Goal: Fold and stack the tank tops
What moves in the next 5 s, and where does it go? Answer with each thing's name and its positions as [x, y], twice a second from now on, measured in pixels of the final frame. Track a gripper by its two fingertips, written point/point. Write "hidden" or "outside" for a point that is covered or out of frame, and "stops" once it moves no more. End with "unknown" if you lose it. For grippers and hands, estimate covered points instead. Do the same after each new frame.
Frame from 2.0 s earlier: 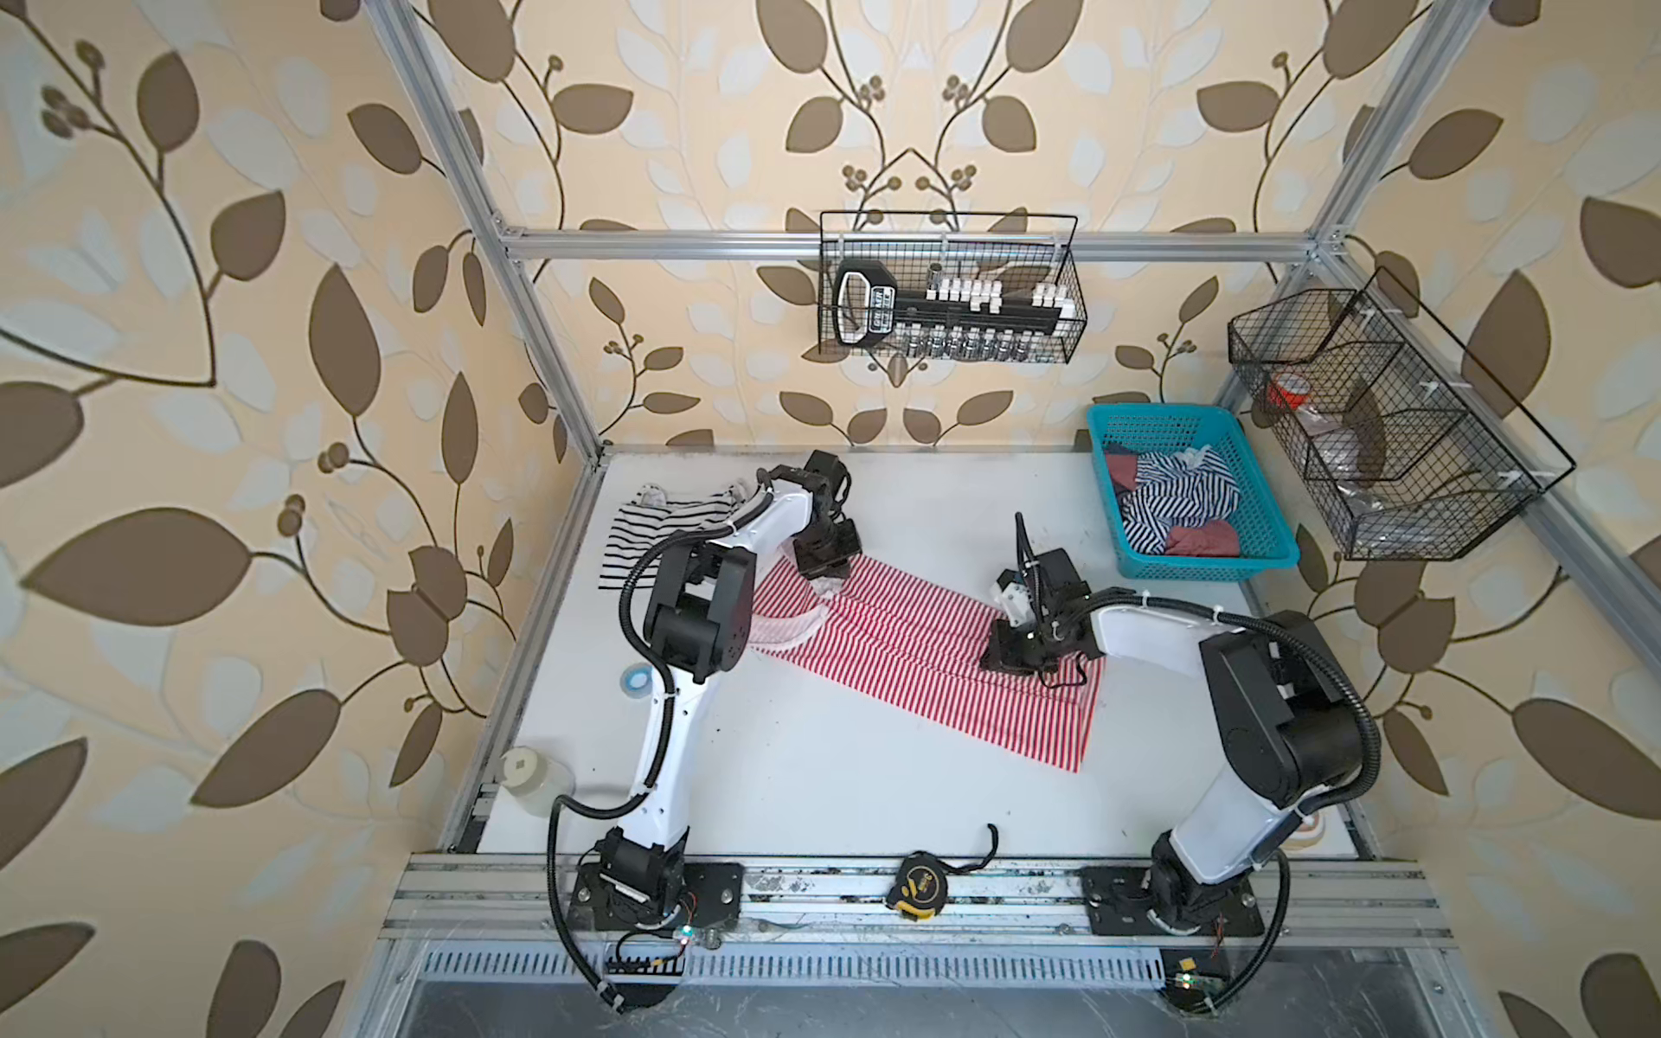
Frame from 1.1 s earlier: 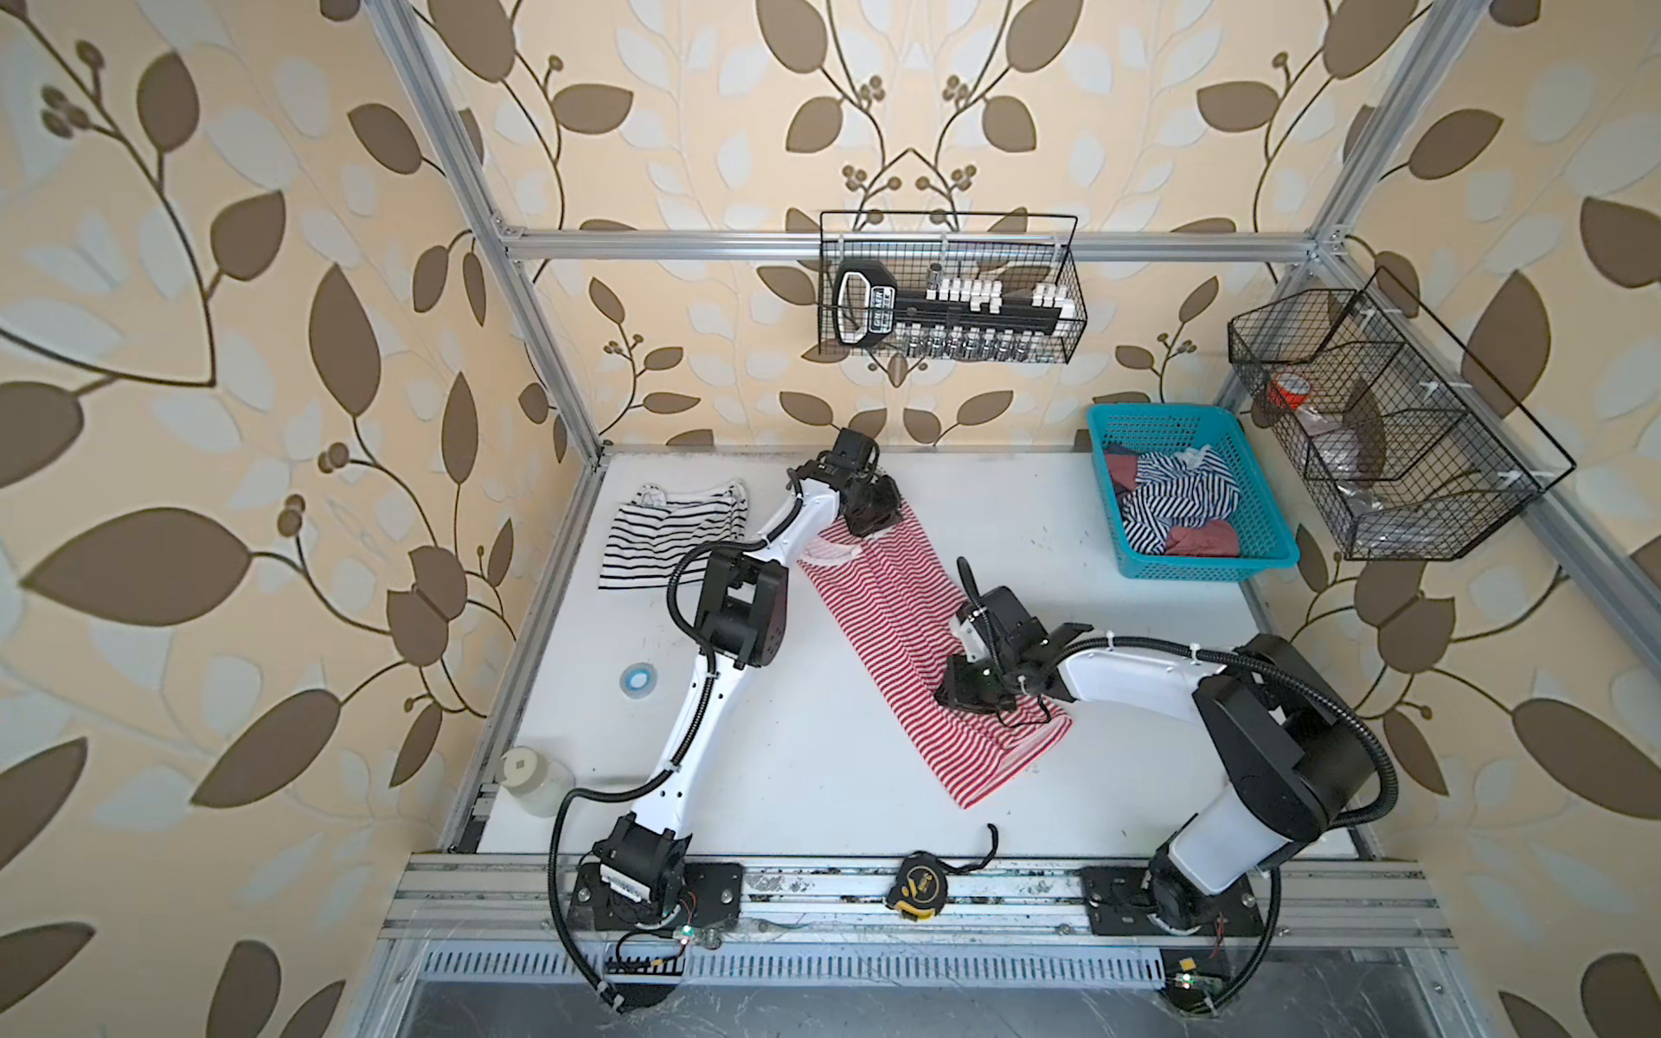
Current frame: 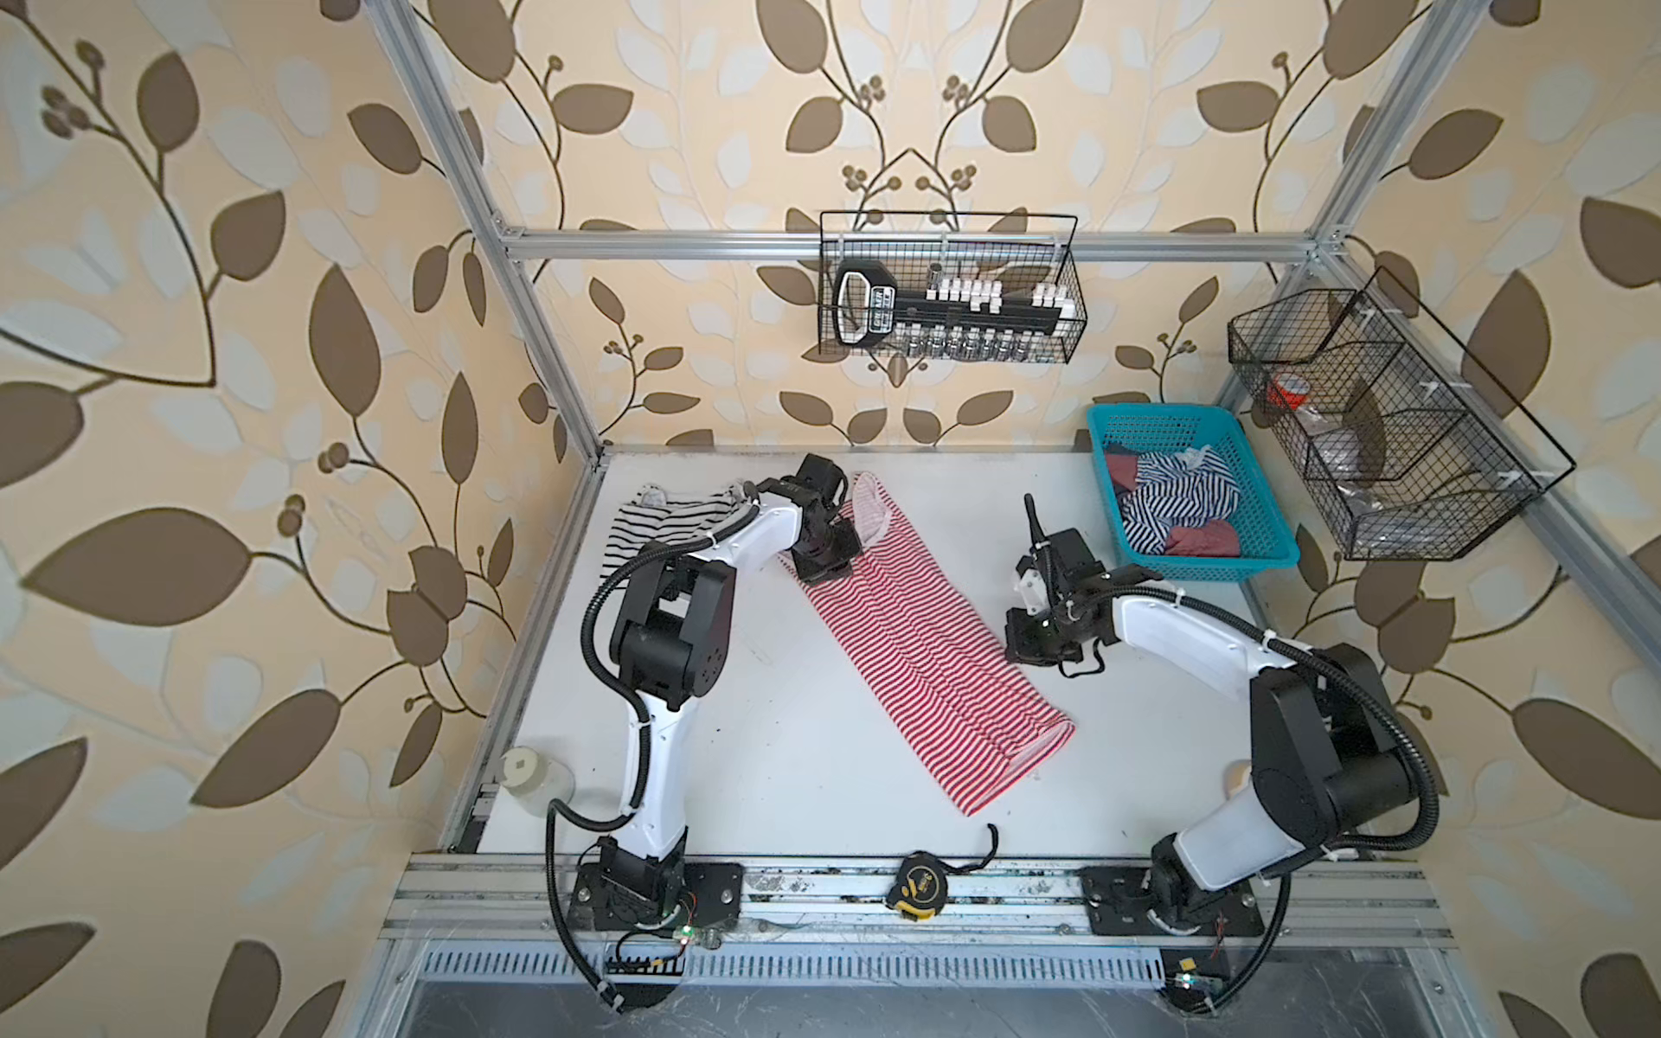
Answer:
red and white striped tank top: [929, 646] [929, 641] [908, 631] [906, 631] [906, 631] [906, 631] [906, 631] [905, 628] [903, 623] [899, 594] [896, 581]
robot's left gripper: [853, 567]/[853, 567] [858, 570]/[858, 570] [870, 540]/[870, 540] [852, 543]/[869, 538] [806, 619]/[832, 613] [826, 747]/[857, 740] [842, 772]/[866, 765] [855, 781]/[855, 781] [853, 743]/[853, 743] [843, 666]/[843, 666] [839, 618]/[839, 618]
robot's right gripper: [1007, 656]/[1007, 656] [993, 695]/[994, 695] [949, 715]/[957, 714] [945, 709]/[961, 709] [980, 723]/[1007, 725] [978, 755]/[1007, 759] [980, 759]/[996, 762] [989, 767]/[990, 767] [995, 746]/[996, 746] [987, 677]/[987, 677] [974, 619]/[974, 619]

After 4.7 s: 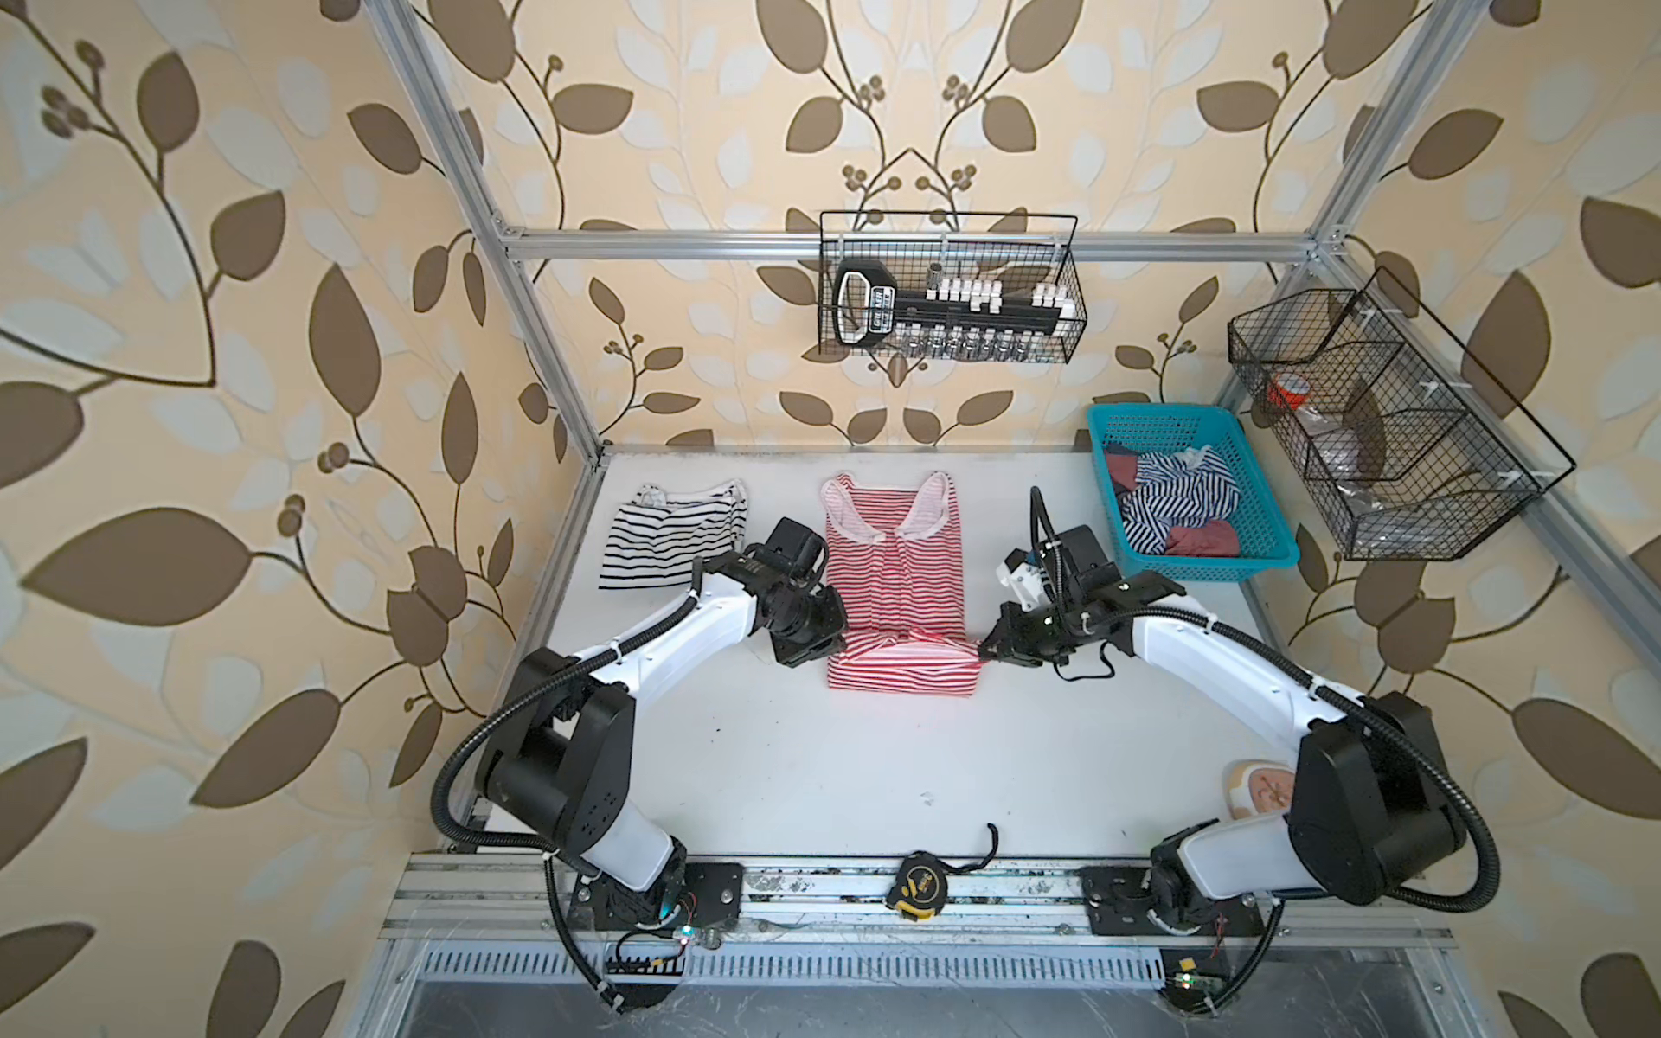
robot's left gripper: [841, 645]/[841, 645] [837, 610]/[837, 610] [839, 579]/[839, 579] [844, 558]/[844, 558] [839, 561]/[846, 556] [838, 521]/[849, 509] [829, 533]/[829, 533] [865, 586]/[865, 586] [864, 557]/[864, 557] [855, 555]/[855, 555] [849, 603]/[849, 603]
robot's right gripper: [980, 652]/[981, 652] [966, 607]/[966, 607] [957, 589]/[957, 589] [955, 578]/[956, 578] [952, 576]/[958, 580] [962, 550]/[978, 561] [937, 565]/[941, 567] [927, 570]/[930, 572] [941, 556]/[948, 561] [942, 606]/[956, 613] [911, 621]/[923, 626]

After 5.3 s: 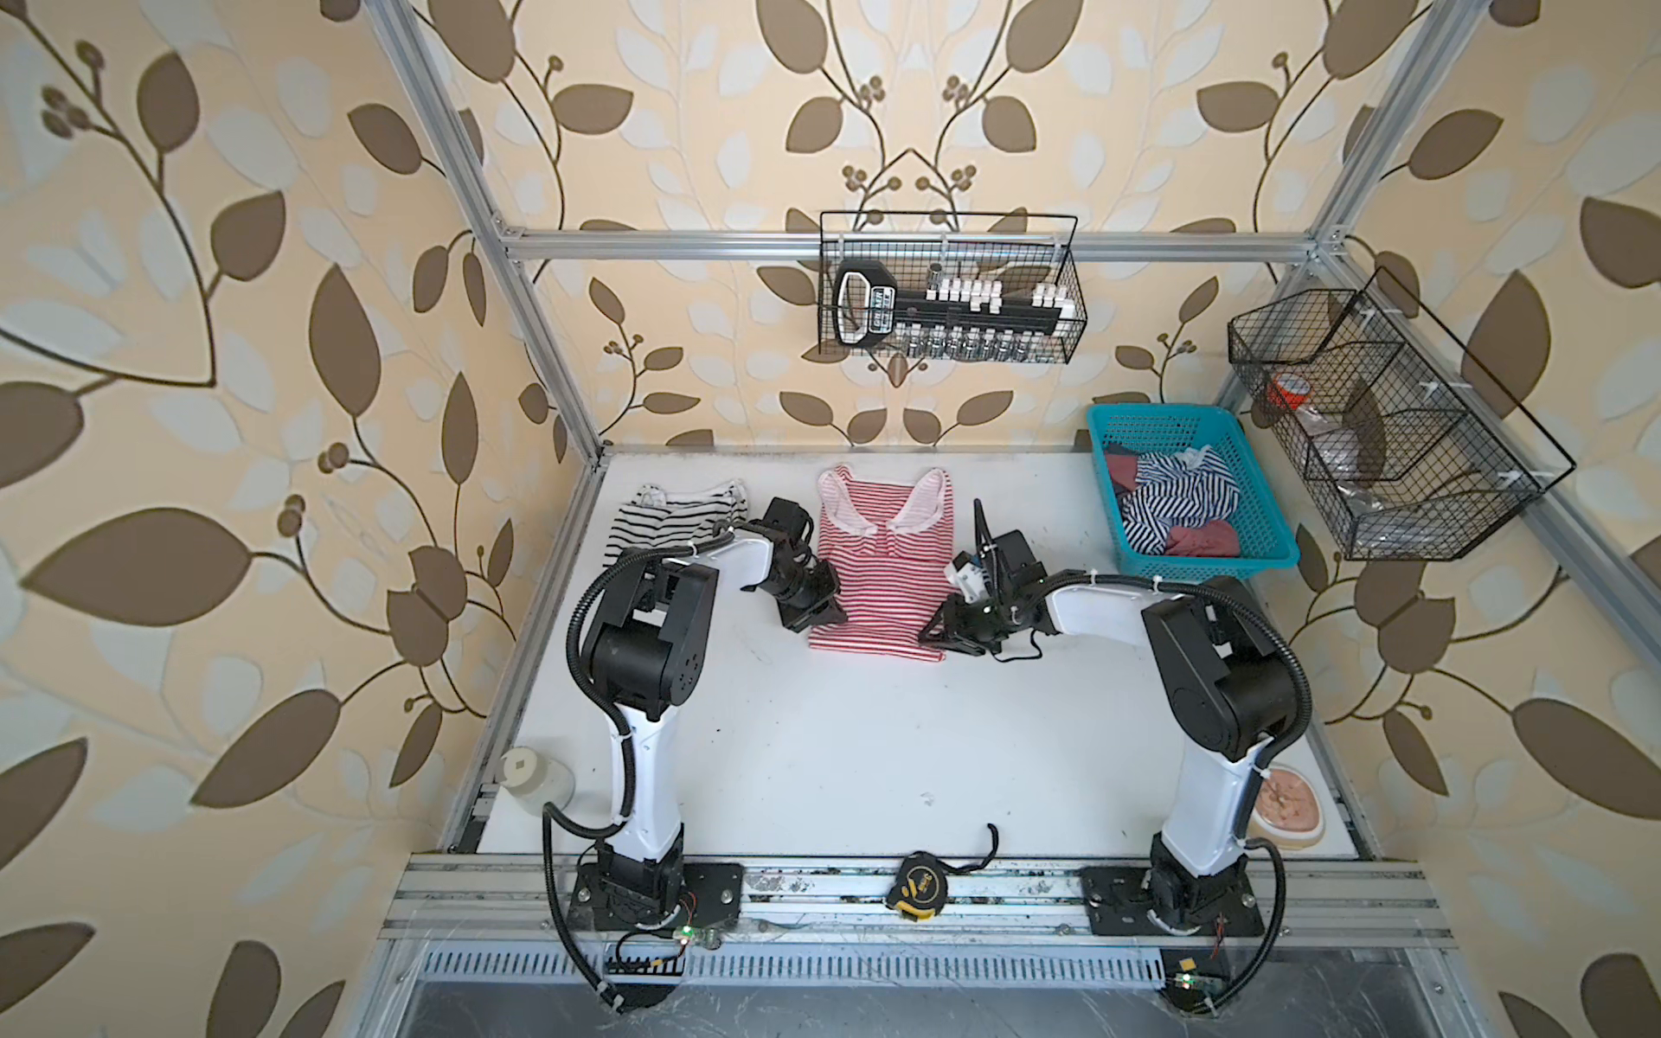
red and white striped tank top: [882, 566] [879, 592] [888, 602] [888, 602] [888, 602] [890, 610] [896, 628] [897, 617] [892, 599] [888, 587] [892, 578]
robot's left gripper: [847, 618]/[847, 618] [846, 645]/[847, 645] [805, 683]/[821, 676] [819, 698]/[844, 682] [826, 710]/[847, 695] [845, 700]/[845, 699] [839, 713]/[839, 713] [837, 673]/[837, 673] [832, 616]/[832, 616] [838, 573]/[838, 573] [845, 554]/[845, 554]
robot's right gripper: [921, 639]/[933, 644] [936, 667]/[947, 670] [957, 663]/[979, 668] [964, 698]/[988, 706] [946, 683]/[964, 693] [954, 689]/[954, 689] [963, 715]/[964, 715] [963, 672]/[963, 672] [944, 618]/[944, 618] [940, 589]/[941, 590] [943, 573]/[943, 573]

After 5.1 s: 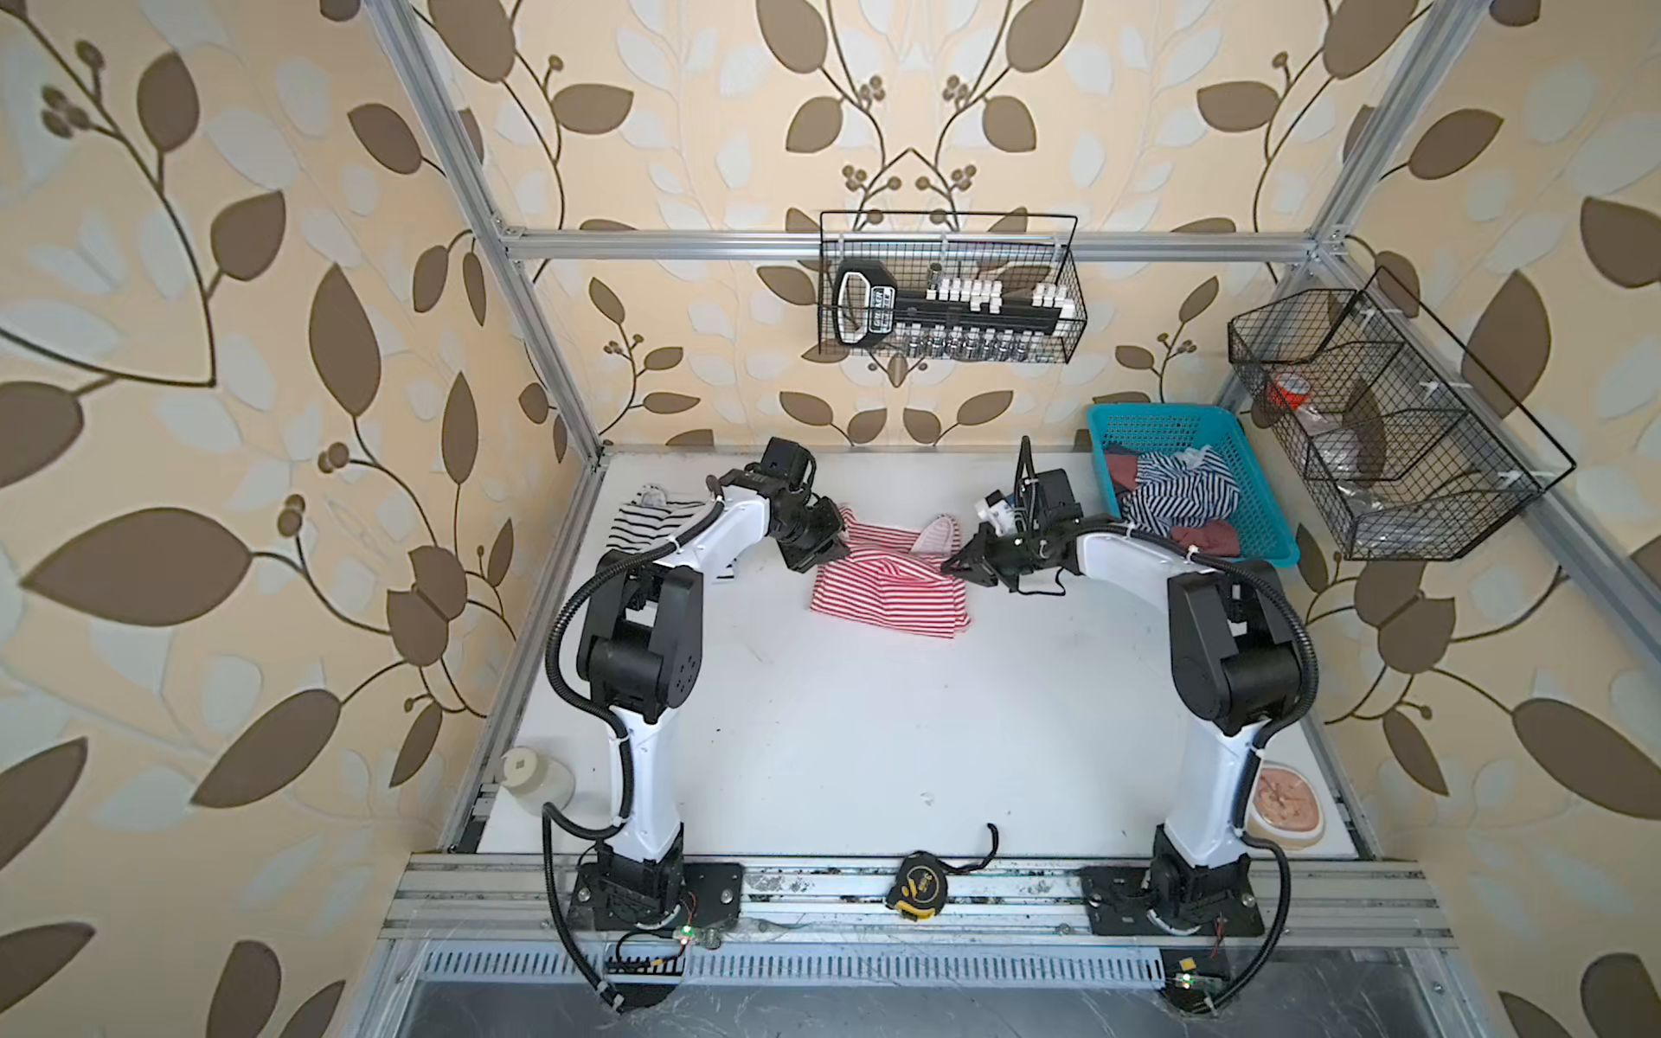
red and white striped tank top: [893, 576] [889, 567] [888, 566] [889, 566] [892, 567] [887, 570] [885, 568] [886, 568] [895, 568] [899, 569] [856, 553]
robot's left gripper: [846, 549]/[846, 549] [839, 532]/[852, 520] [828, 505]/[843, 492] [858, 561]/[858, 561] [856, 597]/[856, 597] [837, 560]/[860, 546] [800, 567]/[833, 552] [811, 581]/[843, 565] [839, 570]/[864, 559] [853, 568]/[853, 568] [817, 520]/[817, 520]
robot's right gripper: [944, 568]/[944, 568] [940, 540]/[946, 548] [949, 507]/[958, 519] [909, 567]/[909, 567] [934, 561]/[935, 561] [938, 562]/[939, 563] [955, 545]/[964, 553] [966, 560]/[975, 569] [967, 569]/[977, 578] [986, 578]/[995, 588] [989, 592]/[998, 602]

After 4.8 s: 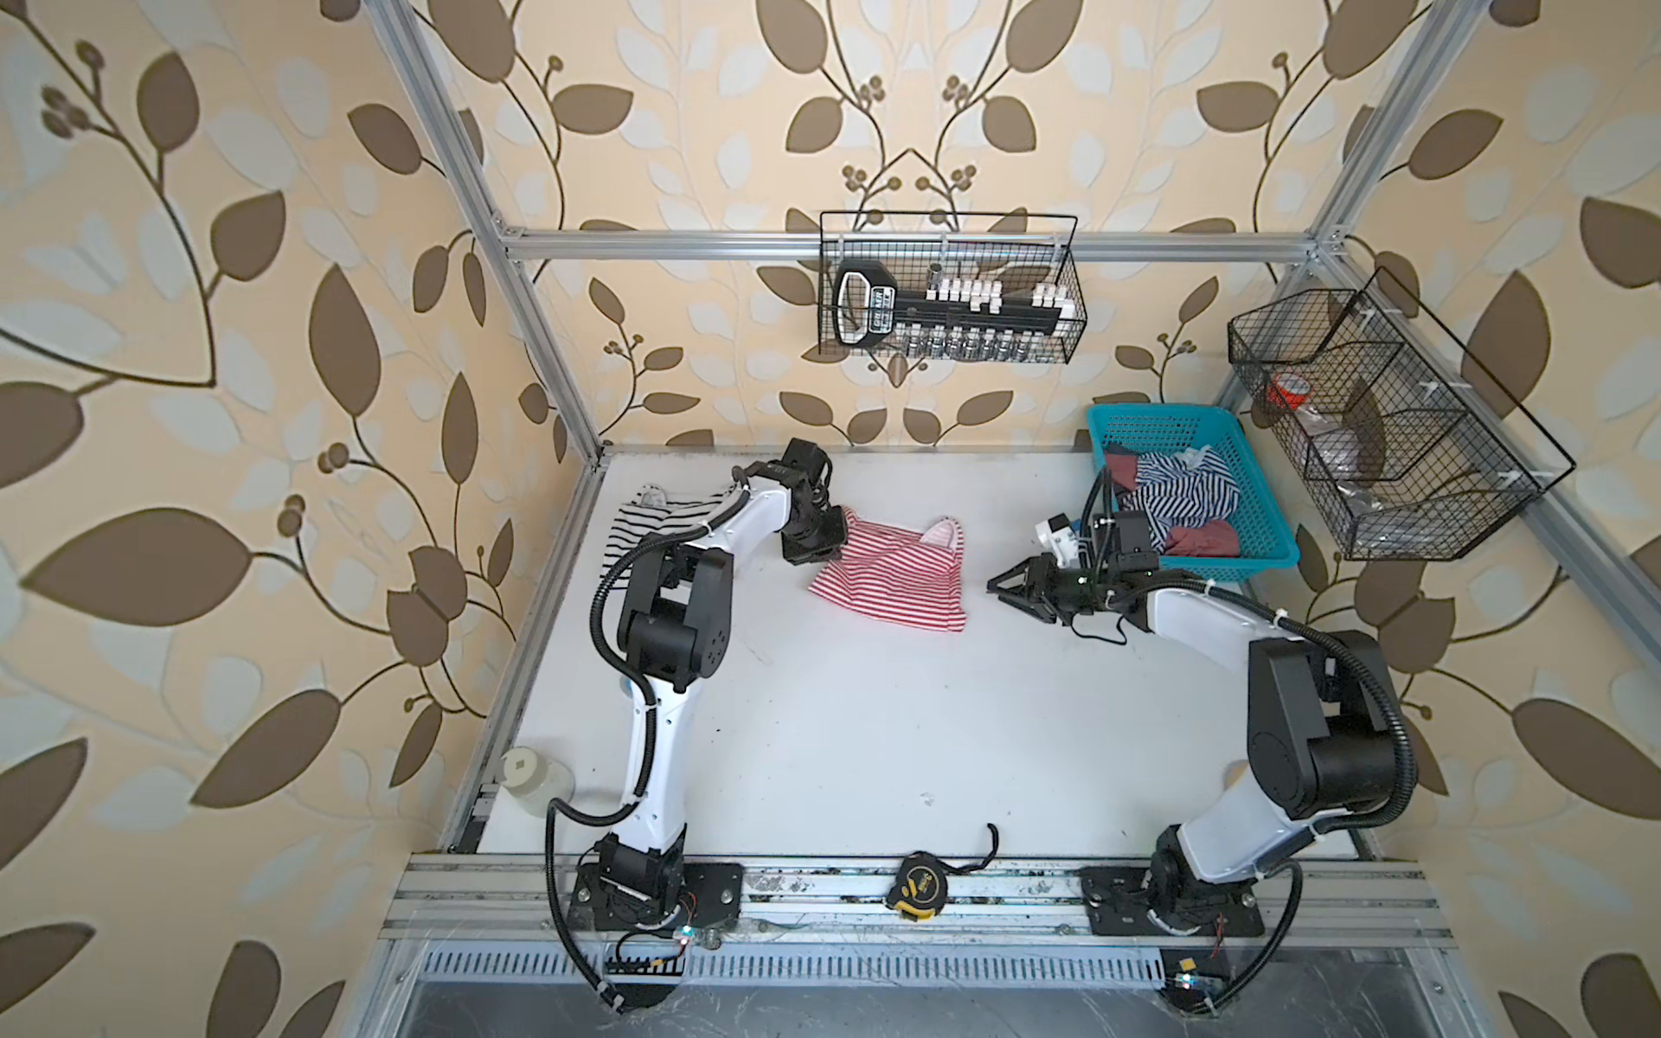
red and white striped tank top: [890, 571] [805, 527] [753, 524] [709, 516] [687, 526] [685, 536] [685, 537] [685, 537] [685, 537] [690, 537] [712, 537]
robot's left gripper: [838, 551]/[838, 551] [773, 483]/[773, 483] [714, 481]/[715, 481] [674, 468]/[674, 468] [637, 499]/[637, 499] [620, 532]/[653, 525] [578, 505]/[636, 488] [547, 431]/[620, 408] [593, 536]/[651, 513] [613, 537]/[644, 519] [643, 547]/[664, 533]
robot's right gripper: [989, 585]/[999, 595] [987, 590]/[996, 600] [985, 595]/[995, 605] [985, 599]/[995, 609] [985, 599]/[994, 610] [982, 602]/[991, 612] [987, 600]/[999, 612] [1039, 549]/[1057, 561] [1007, 560]/[1020, 573] [844, 531]/[855, 542] [825, 531]/[833, 544]

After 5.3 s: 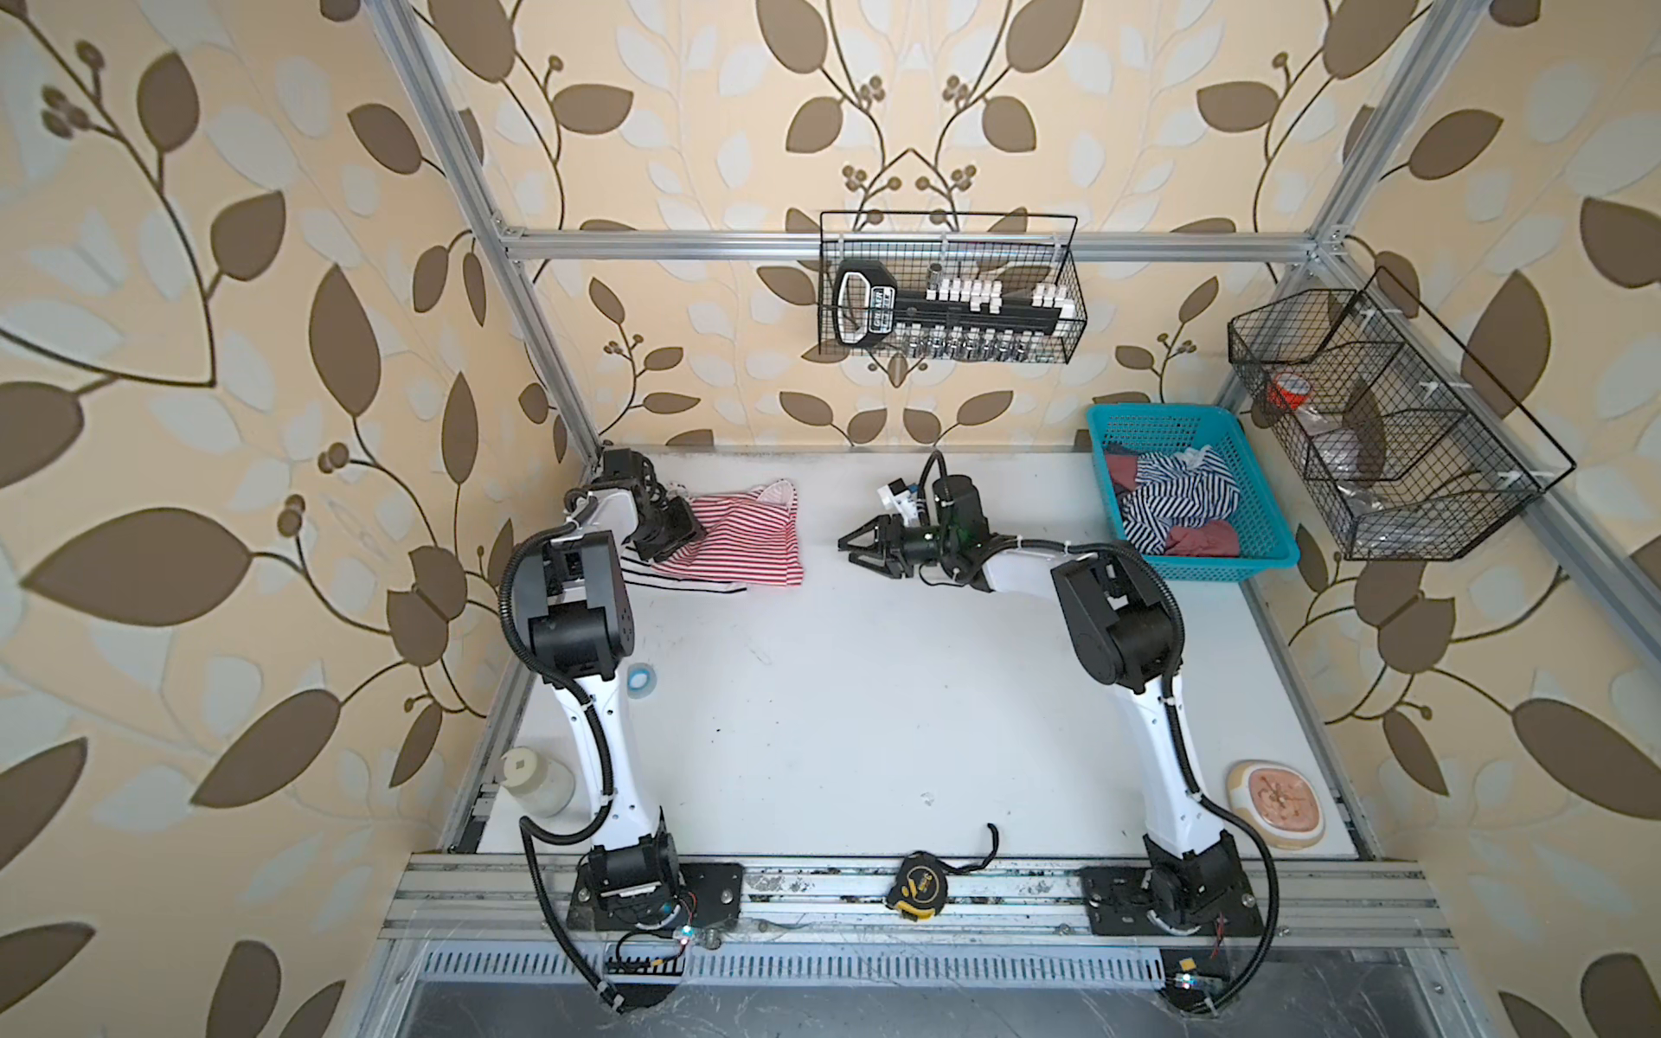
red and white striped tank top: [727, 537] [784, 542] [786, 533] [783, 526] [786, 532] [789, 531] [797, 526] [790, 521] [768, 532] [755, 557] [753, 561]
black and white striped tank top: [683, 545] [742, 551] stops
robot's left gripper: [686, 542]/[707, 531] [745, 552]/[749, 549] [748, 528]/[748, 528] [753, 494]/[753, 494] [754, 508]/[755, 508] [757, 510]/[758, 510] [774, 505]/[774, 505] [770, 466]/[770, 466] [715, 505]/[715, 505] [695, 560]/[709, 555] [667, 546]/[709, 528]
robot's right gripper: [841, 542]/[851, 555] [872, 553]/[889, 565] [862, 555]/[878, 566] [864, 559]/[880, 572] [831, 554]/[848, 566] [833, 551]/[853, 560] [832, 569]/[833, 569] [833, 531]/[833, 532] [797, 542]/[798, 542] [799, 577]/[812, 582] [846, 590]/[865, 598]

